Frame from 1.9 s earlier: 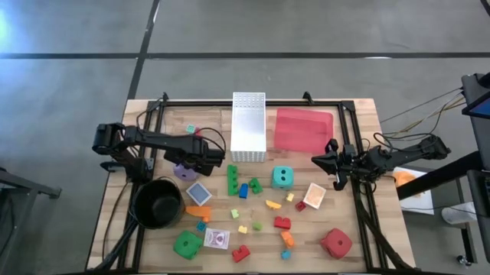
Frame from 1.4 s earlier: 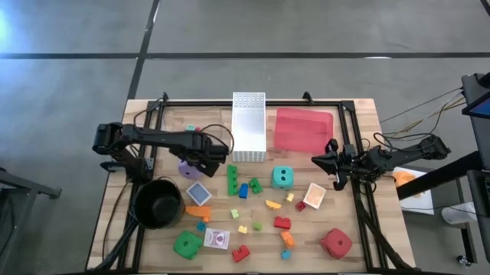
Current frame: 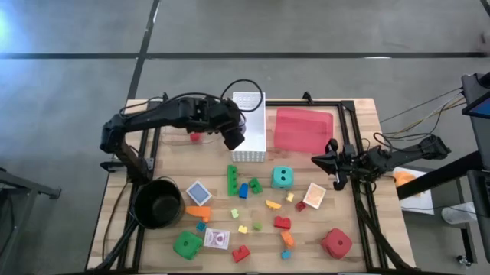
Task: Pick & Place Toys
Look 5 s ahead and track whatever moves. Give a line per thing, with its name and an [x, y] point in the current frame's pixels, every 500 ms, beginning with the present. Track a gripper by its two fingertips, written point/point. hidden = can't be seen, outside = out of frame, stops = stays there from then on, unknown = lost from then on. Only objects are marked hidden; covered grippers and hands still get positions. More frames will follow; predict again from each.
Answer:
purple foam die: [234, 126] [247, 127] [246, 135] [243, 137] [242, 139] [243, 141] stops
robot's left gripper: [230, 118]/[236, 126] [246, 122]/[251, 129] [249, 125]/[252, 133] [246, 127]/[250, 133] [247, 132]/[250, 138] [248, 135]/[251, 141] [245, 141]/[248, 147] [246, 141]/[249, 147] [245, 136]/[252, 150] [249, 134]/[255, 145] [248, 136]/[251, 143]

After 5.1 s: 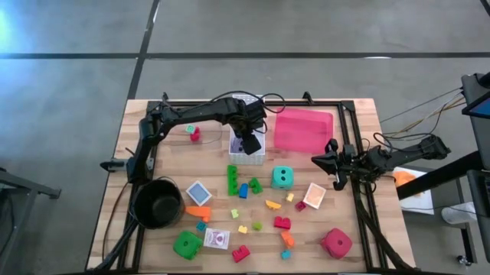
long green building block: [233, 180] [233, 180] [233, 180] [233, 180] [233, 180] [233, 180] [233, 180] [232, 180] [230, 180] [226, 180] [218, 173]
robot's left gripper: [247, 138]/[250, 144] [247, 143]/[249, 145] [249, 142]/[250, 145] [245, 160]/[247, 163] [224, 169]/[232, 178] [216, 175]/[228, 184] [225, 174]/[238, 183] [223, 175]/[236, 182] [223, 178]/[235, 185] [225, 180]/[232, 184] [219, 178]/[225, 183]

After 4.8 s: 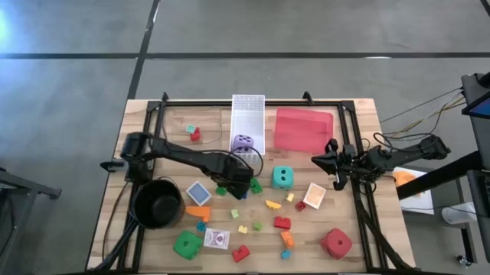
long green building block: [224, 180] [207, 161] [201, 127] [203, 124] [201, 126] [202, 127] [205, 126] [204, 128] stops
robot's left gripper: [224, 181]/[230, 186] [211, 156]/[218, 160] [203, 126]/[210, 130] [206, 125]/[213, 128] [199, 126]/[206, 129] [208, 125]/[215, 128] [205, 129]/[212, 131] [204, 130]/[211, 132] [200, 130]/[207, 131] [201, 134]/[208, 134] [200, 134]/[208, 135]

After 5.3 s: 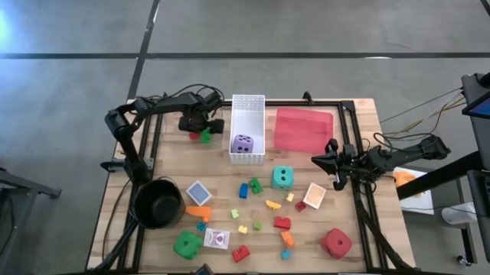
blue card deck: [199, 193] [199, 193] [199, 193] [199, 193] [199, 193] [199, 193] [199, 193] [199, 192] [202, 189] [210, 185] [211, 185]
robot's left gripper: [198, 134]/[210, 135] [196, 133]/[213, 135] [201, 130]/[216, 136] [208, 156]/[218, 167] [209, 173]/[215, 182] [210, 189]/[211, 197] [205, 197]/[207, 204] [202, 196]/[204, 203] [211, 188]/[214, 195] [221, 188]/[222, 195] [226, 189]/[227, 196]

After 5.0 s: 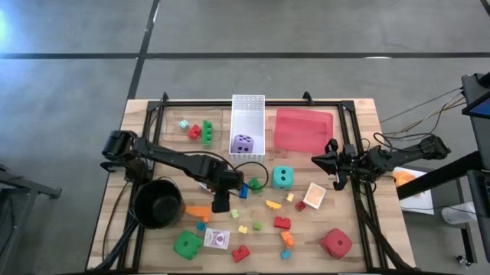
robot's left gripper: [226, 189]/[227, 196] [224, 184]/[224, 197] [224, 182]/[222, 198] [218, 174]/[214, 192] [217, 176]/[211, 194] [222, 177]/[218, 195] [220, 178]/[215, 196] [220, 182]/[217, 195] [227, 187]/[226, 192] [224, 188]/[224, 191] [220, 176]/[222, 191]

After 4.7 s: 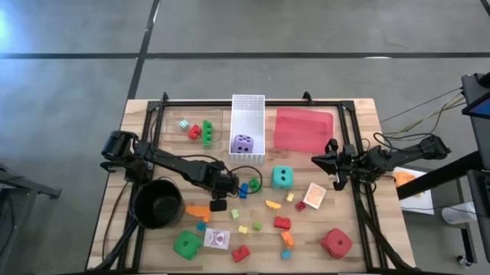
blue card deck: hidden hidden hidden [217, 180] [218, 181] [221, 183] [225, 186] [240, 192] [245, 194] [249, 196] [253, 197]
robot's left gripper: [224, 186]/[224, 192] [217, 173]/[219, 191] [215, 174]/[215, 190] [215, 179]/[215, 194] [217, 182]/[217, 195] [220, 180]/[221, 194] [225, 183]/[226, 197] [240, 190]/[240, 203] [246, 192]/[245, 206] [252, 194]/[251, 206] [253, 197]/[250, 209]
robot's right gripper: [312, 160]/[312, 159] [312, 160]/[312, 159] [312, 160]/[312, 159] [312, 160]/[311, 159] [312, 160]/[312, 159] [312, 160]/[312, 159] [314, 158]/[314, 157] [314, 159]/[313, 159] [312, 168]/[310, 164] [299, 180]/[296, 167] [278, 193]/[275, 179]

